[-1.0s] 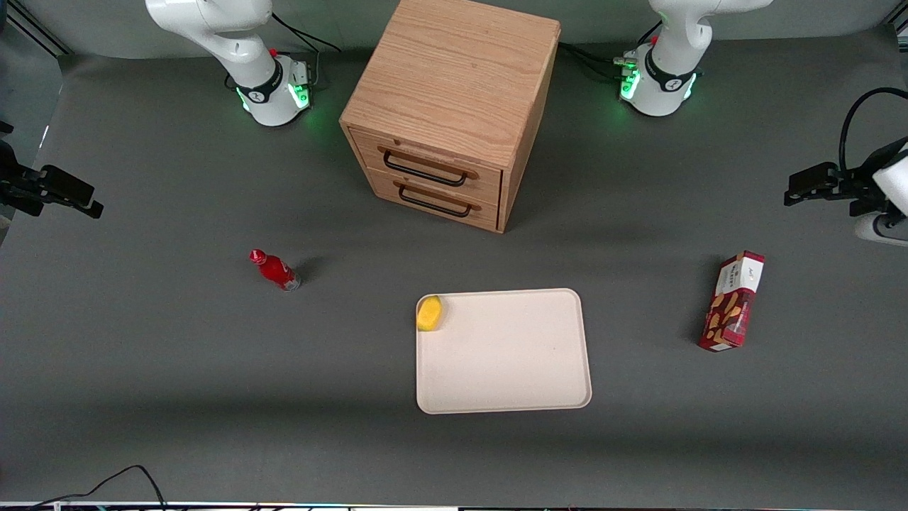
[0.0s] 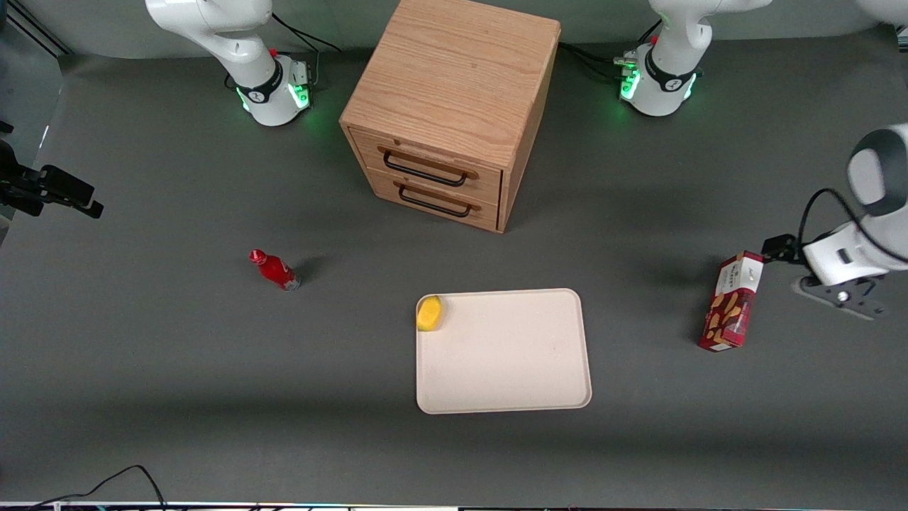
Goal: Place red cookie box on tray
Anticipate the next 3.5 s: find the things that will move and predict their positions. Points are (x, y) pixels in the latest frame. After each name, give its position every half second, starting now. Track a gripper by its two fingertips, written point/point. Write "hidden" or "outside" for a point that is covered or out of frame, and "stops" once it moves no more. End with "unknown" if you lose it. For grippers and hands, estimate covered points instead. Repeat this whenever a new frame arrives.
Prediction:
red cookie box: (732, 301) (732, 301) (703, 305) (653, 311) (602, 318) (570, 337) stops
right gripper: (799, 288)/(857, 311) (743, 300)/(779, 314) (691, 311)/(718, 318) (641, 320)/(667, 323) (592, 330)/(617, 328) (559, 344)/(587, 341) (593, 334)/(642, 333) (746, 295)/(820, 305)

